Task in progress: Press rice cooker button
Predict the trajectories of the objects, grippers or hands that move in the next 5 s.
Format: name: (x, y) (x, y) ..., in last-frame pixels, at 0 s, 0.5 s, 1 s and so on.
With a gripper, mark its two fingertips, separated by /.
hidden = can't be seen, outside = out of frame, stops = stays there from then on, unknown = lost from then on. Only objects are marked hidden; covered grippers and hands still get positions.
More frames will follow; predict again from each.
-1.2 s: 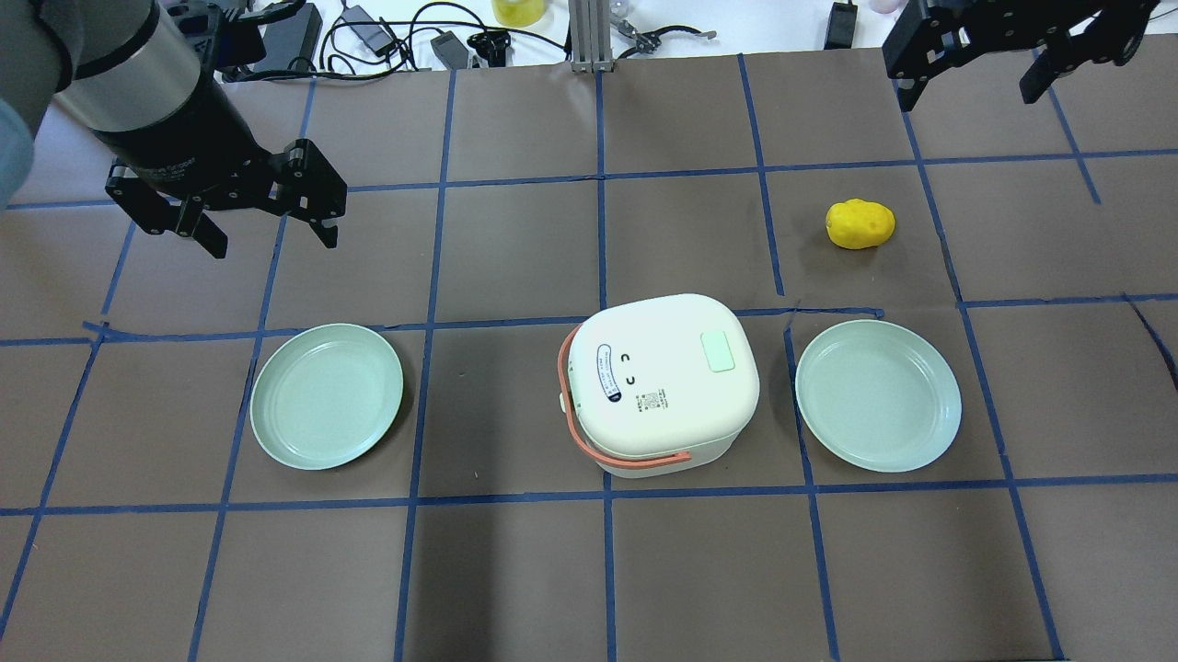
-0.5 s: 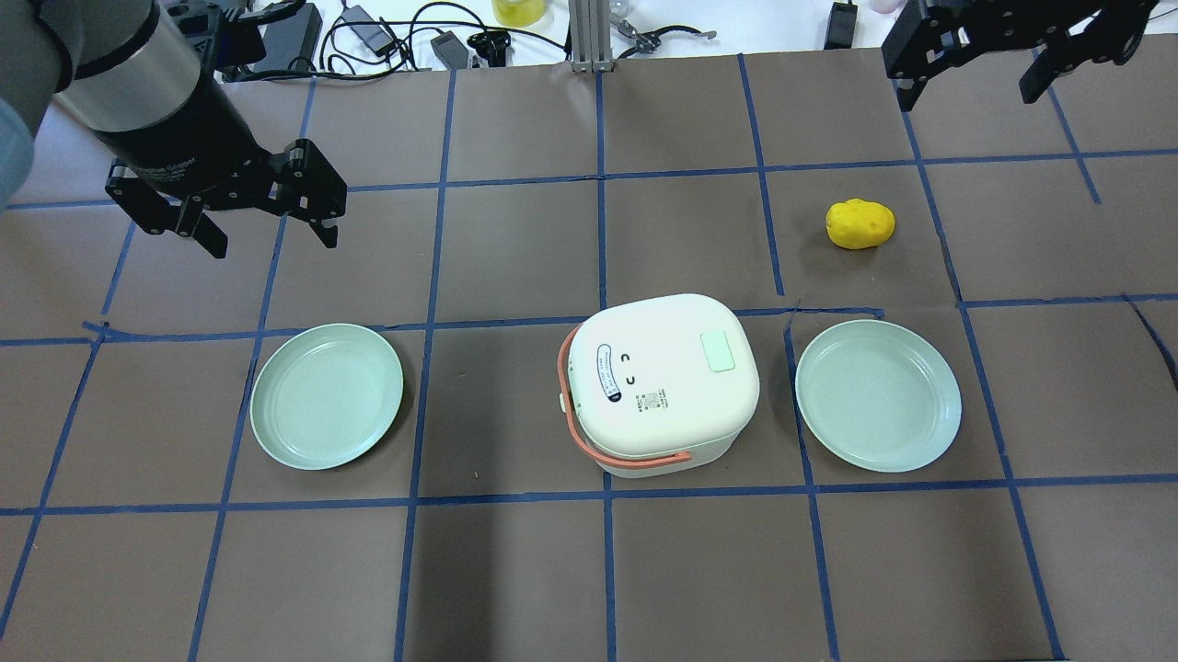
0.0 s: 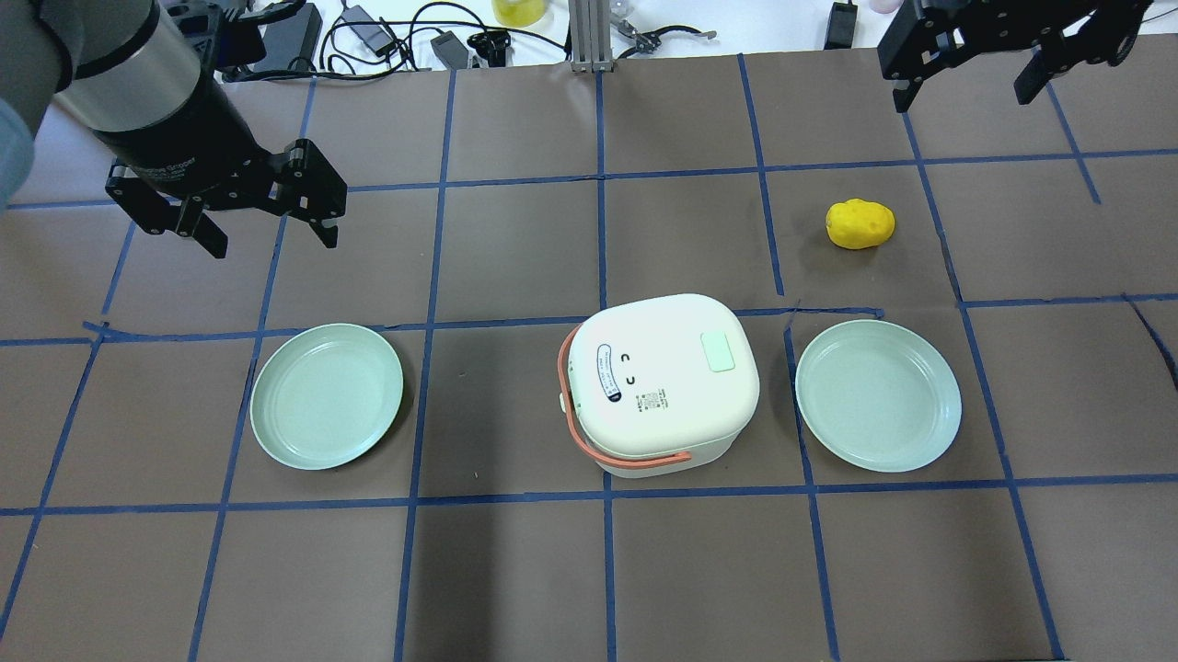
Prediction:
robot's right gripper: (903, 103)/(1017, 96) (896, 124)/(1008, 117) (892, 135)/(1004, 129) (891, 139)/(1001, 132) (870, 188)/(905, 187) (789, 299)/(790, 299) (725, 348)/(725, 349) (716, 349)/(716, 349) (717, 358)/(718, 358) (712, 346)/(726, 347) (706, 223)/(784, 231)

